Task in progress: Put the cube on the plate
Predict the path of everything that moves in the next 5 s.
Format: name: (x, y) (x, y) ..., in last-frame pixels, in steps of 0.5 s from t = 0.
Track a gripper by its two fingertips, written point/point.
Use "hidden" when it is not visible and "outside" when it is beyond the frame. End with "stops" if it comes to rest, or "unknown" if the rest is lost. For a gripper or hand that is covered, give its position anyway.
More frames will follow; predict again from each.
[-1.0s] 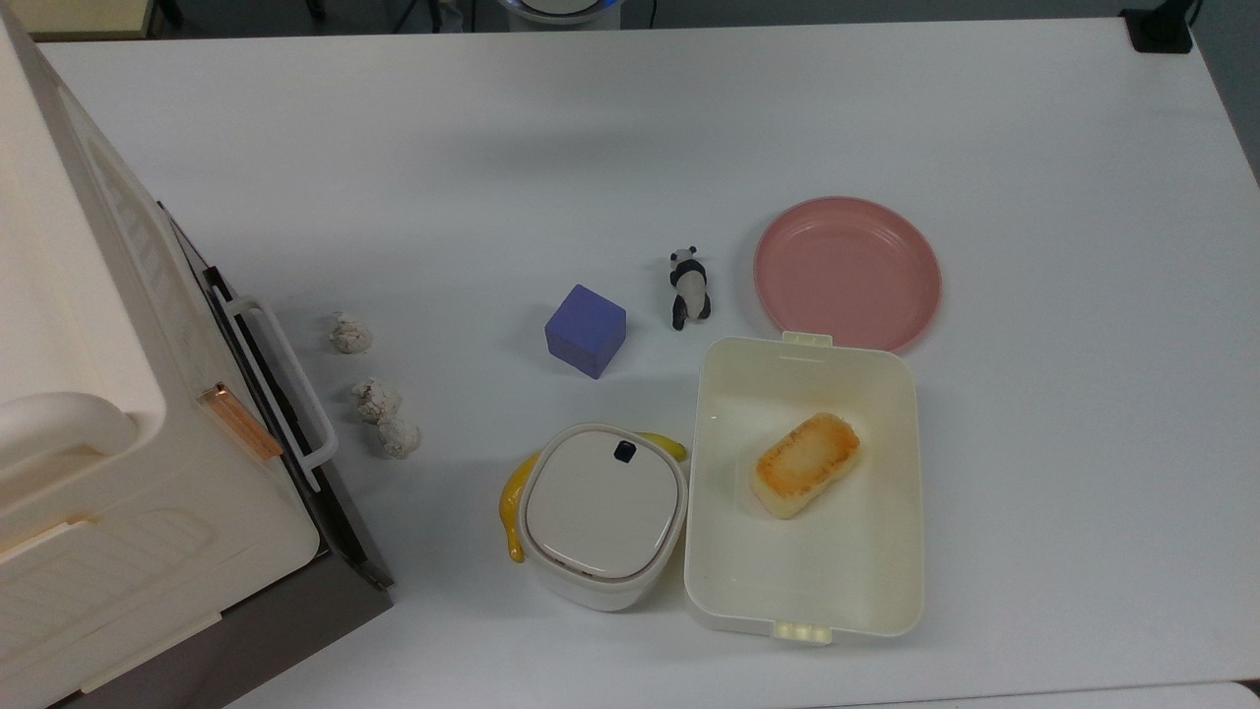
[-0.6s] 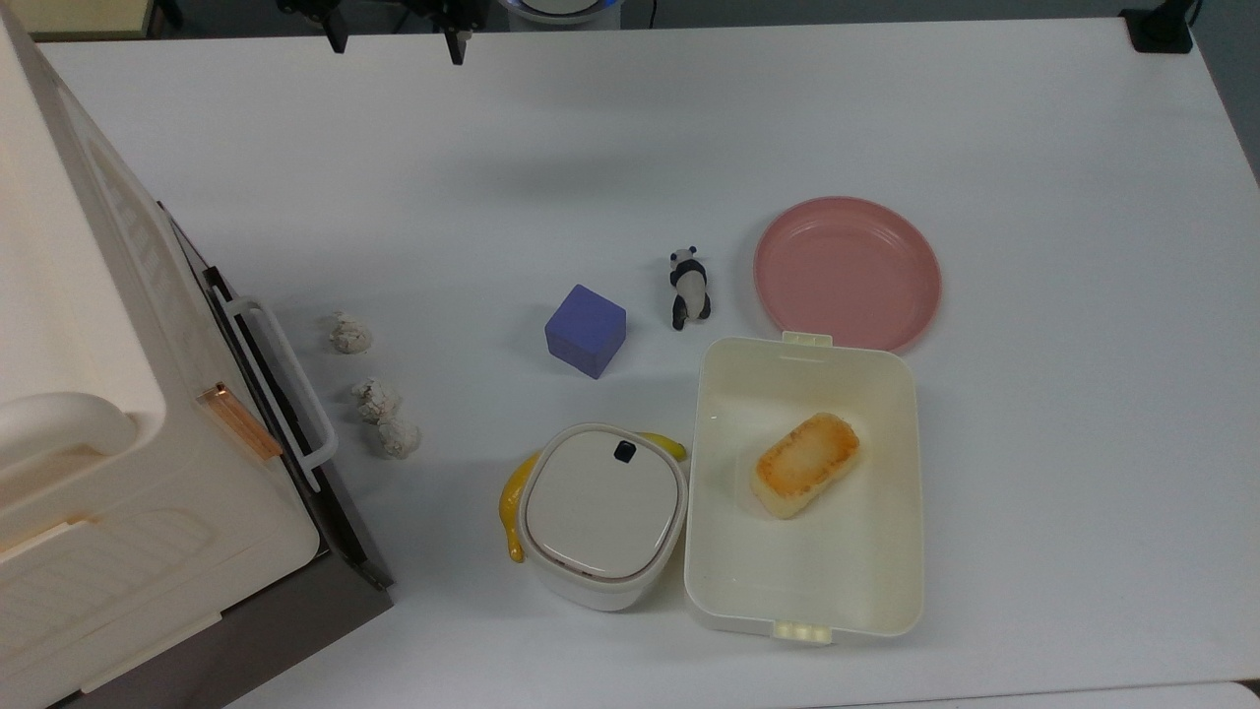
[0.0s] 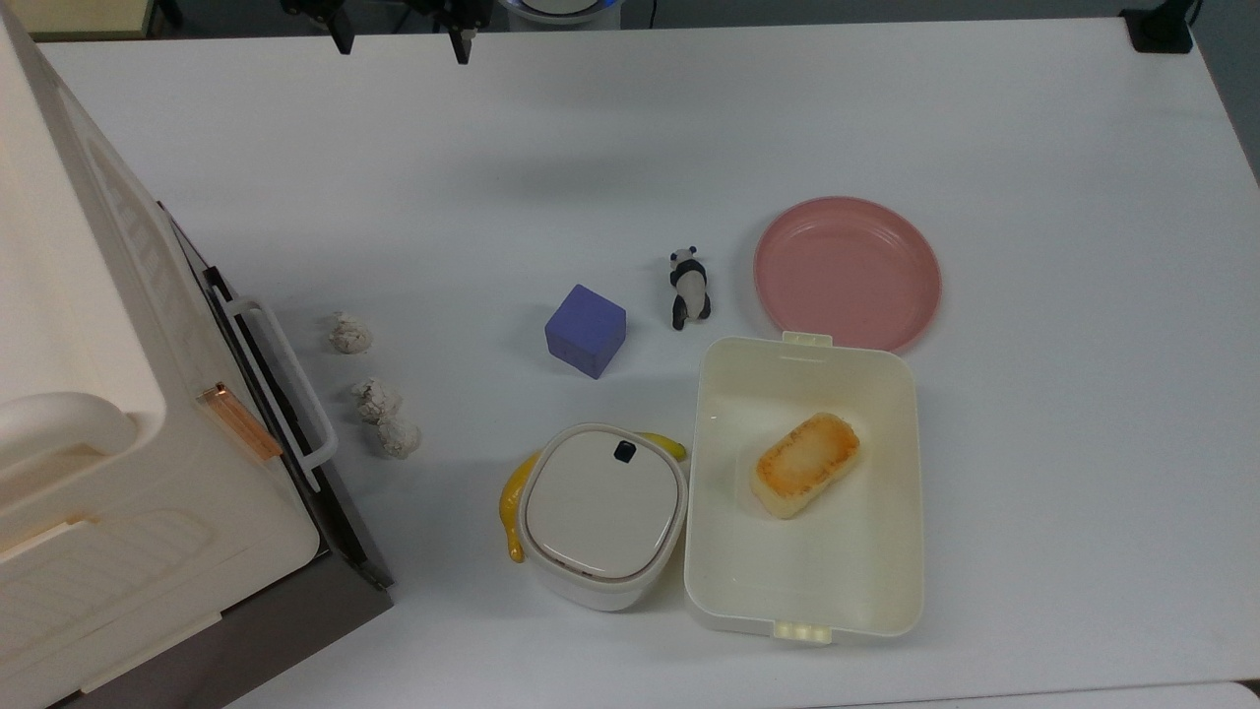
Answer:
purple cube: (587, 331) (587, 331) (587, 331) (595, 334) (604, 338) (605, 335) (601, 330) (598, 332) (630, 297) (709, 222) (821, 221)
robot gripper: (344, 53)/(463, 63) (355, 92)/(473, 103) (442, 211)/(547, 228) (523, 293)/(620, 318) (565, 330)/(657, 360) (567, 325)/(654, 353) (564, 317)/(645, 339) (563, 319)/(636, 332) (597, 284)/(666, 291) (676, 206)/(745, 208) (784, 205)/(858, 212)

